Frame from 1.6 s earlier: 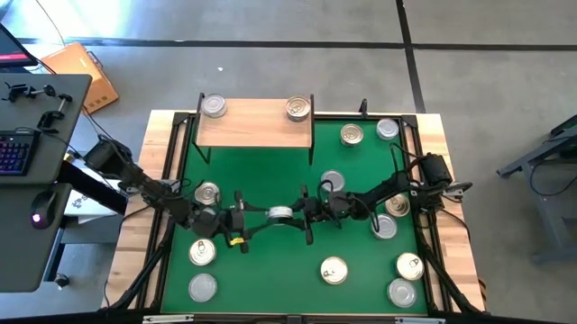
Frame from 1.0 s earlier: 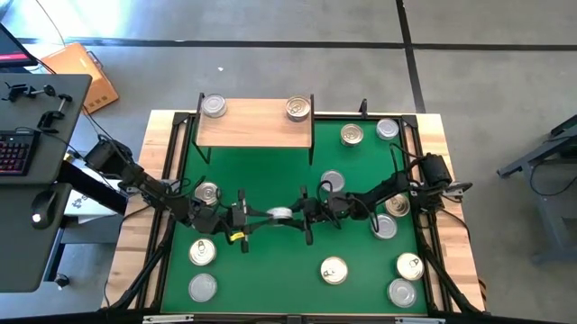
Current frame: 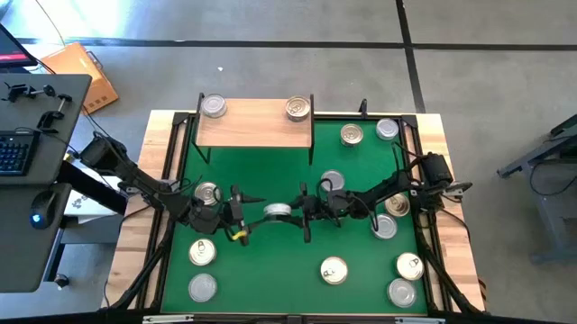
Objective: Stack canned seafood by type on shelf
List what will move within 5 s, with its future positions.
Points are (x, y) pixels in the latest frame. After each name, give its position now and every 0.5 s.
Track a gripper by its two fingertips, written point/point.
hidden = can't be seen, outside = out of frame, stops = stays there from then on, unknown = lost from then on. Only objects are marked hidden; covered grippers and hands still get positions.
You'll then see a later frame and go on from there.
silver can: (278, 211) (277, 214) (269, 199) (251, 135) (248, 126) (247, 123) (244, 116) (240, 110) stops
gold pull-tab can: (336, 208) (336, 208) (336, 208) (336, 208) (336, 208) (336, 208) (336, 208) (336, 208) (336, 208) (333, 208) (318, 210)
robot's left gripper: (266, 199)/(270, 216) (276, 206)/(277, 220) (264, 195)/(266, 203) (244, 125)/(247, 132) (245, 123)/(249, 136) (249, 120)/(253, 135) (248, 116)/(249, 119) (238, 99)/(239, 101) (234, 88)/(235, 90) (246, 147)/(246, 147) (260, 202)/(260, 202)
robot's right gripper: (277, 220)/(277, 212) (277, 221)/(277, 213) (287, 217)/(288, 202) (293, 218)/(296, 202) (293, 219)/(296, 204) (293, 219)/(296, 204) (293, 219)/(296, 204) (293, 219)/(296, 204) (293, 219)/(296, 204) (296, 222)/(298, 206) (335, 217)/(341, 204)

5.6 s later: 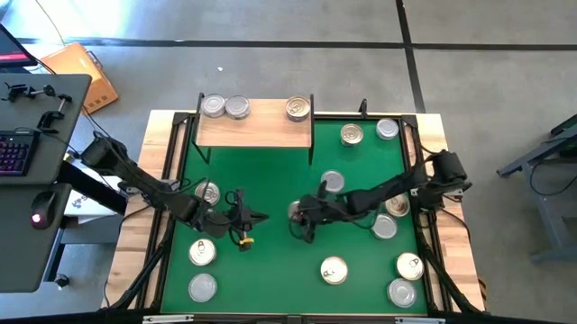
gold pull-tab can: (300, 212) (290, 215) (288, 215) (289, 214) (290, 213) (290, 213) (290, 212) (288, 213) (285, 216) (280, 203) (274, 167)
robot's left gripper: (269, 217)/(269, 217) (274, 213)/(274, 213) (289, 205)/(289, 205) (288, 206)/(288, 206) (287, 207)/(287, 207) (287, 205)/(287, 205) (286, 206)/(286, 206) (282, 206)/(282, 206) (282, 204)/(282, 204) (269, 186)/(269, 186) (251, 185)/(251, 185)
robot's right gripper: (292, 220)/(294, 214) (302, 222)/(303, 215) (305, 242)/(305, 235) (301, 235)/(299, 220) (296, 229)/(293, 214) (300, 229)/(294, 214) (295, 221)/(292, 206) (295, 215)/(293, 200) (291, 217)/(290, 205) (289, 218)/(290, 208) (282, 184)/(285, 174)

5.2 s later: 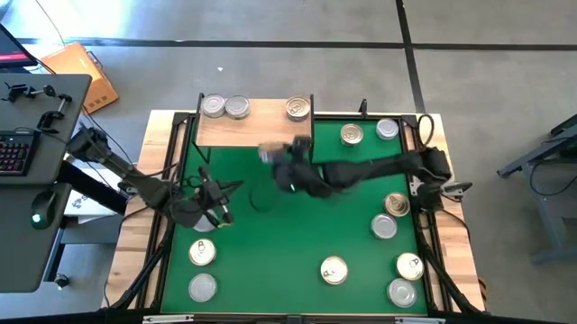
gold pull-tab can: (271, 152) (272, 131) (267, 134) (264, 134) (265, 134) (266, 133) (271, 117) (274, 107) stops
robot's left gripper: (243, 181)/(243, 181) (242, 183)/(242, 183) (243, 184)/(243, 184) (244, 184)/(244, 184) (255, 153)/(255, 153) (266, 134)/(266, 134) (270, 113)/(270, 113) (275, 108)/(275, 108) (274, 103)/(274, 103) (259, 133)/(259, 133) (260, 191)/(260, 191)
robot's right gripper: (280, 154)/(283, 144) (280, 134)/(285, 122) (281, 138)/(286, 122) (285, 138)/(292, 122) (292, 204)/(293, 192) (293, 221)/(296, 211) (293, 221)/(296, 210) (293, 221)/(296, 210) (294, 216)/(297, 206) (329, 196)/(333, 188) (324, 186)/(328, 182)

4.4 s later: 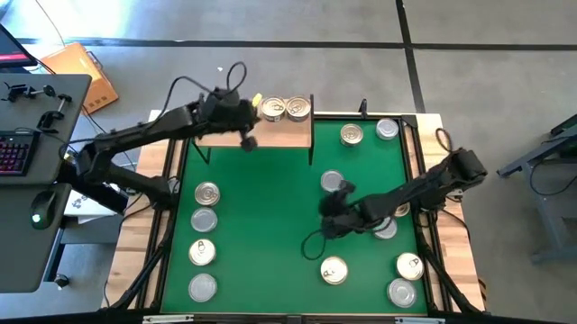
silver can: (333, 182) (332, 182) (289, 196) (267, 223) (268, 222) (271, 217) (275, 214) (280, 209) (285, 195) (290, 180) (294, 169)
robot's left gripper: (261, 120)/(261, 120) (261, 184)/(261, 184) (262, 209)/(262, 209) (263, 212)/(263, 212) (269, 211)/(269, 211) (271, 205)/(271, 205) (272, 202)/(272, 202) (274, 204)/(274, 204) stops
robot's right gripper: (321, 205)/(325, 196) (329, 185)/(333, 181) (290, 203)/(292, 199) (272, 225)/(273, 219) (284, 236)/(285, 231) (281, 235)/(280, 223) (277, 226)/(274, 213) (285, 227)/(283, 213) (286, 229)/(286, 215) (281, 229)/(281, 215) (301, 200)/(303, 187)

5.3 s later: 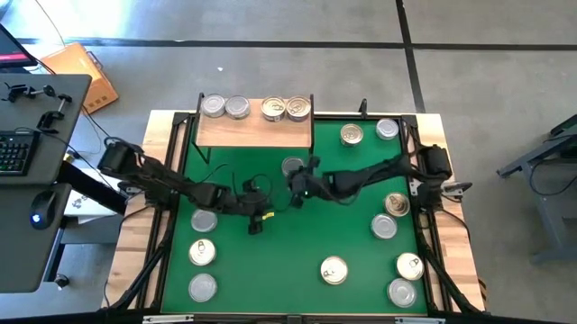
silver can: (293, 168) (290, 176) (281, 212) (282, 212) (285, 211) (286, 212) (281, 218) (282, 219) (282, 232) (275, 227) (273, 224)
robot's left gripper: (271, 207)/(271, 207) (270, 203)/(270, 203) (271, 204)/(271, 204) (283, 200)/(283, 200) (280, 212)/(280, 212) (282, 205)/(282, 205) (277, 202)/(277, 202) (260, 205)/(260, 205) (250, 210)/(250, 210) (256, 226)/(256, 232) (267, 218)/(267, 236)
robot's right gripper: (288, 178)/(290, 173) (287, 184)/(287, 184) (276, 232)/(276, 232) (294, 242)/(294, 242) (297, 222)/(298, 220) (292, 227)/(292, 215) (291, 221)/(290, 207) (283, 229)/(275, 213) (280, 236)/(278, 230) (271, 229)/(271, 221) (269, 229)/(269, 222)

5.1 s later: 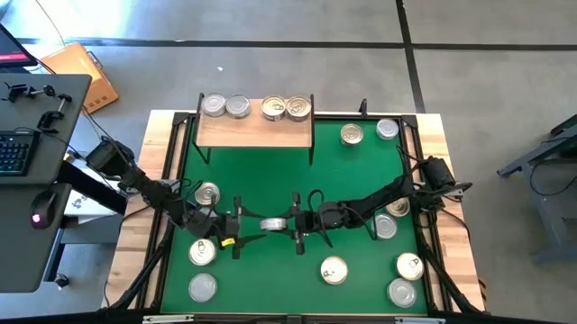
silver can: (273, 224) (273, 225) (266, 212) (245, 172) (229, 130) (231, 130) (222, 134) (215, 131) stops
robot's left gripper: (267, 219)/(267, 235) (267, 224)/(267, 233) (258, 211)/(260, 219) (240, 175)/(245, 181) (226, 133)/(230, 138) (229, 133)/(231, 137) (221, 136)/(221, 141) (213, 129)/(216, 138) (213, 126)/(219, 139) (212, 128)/(220, 143) (219, 127)/(223, 133)
robot's right gripper: (269, 229)/(269, 221) (269, 231)/(269, 218) (279, 229)/(278, 215) (282, 231)/(282, 217) stops

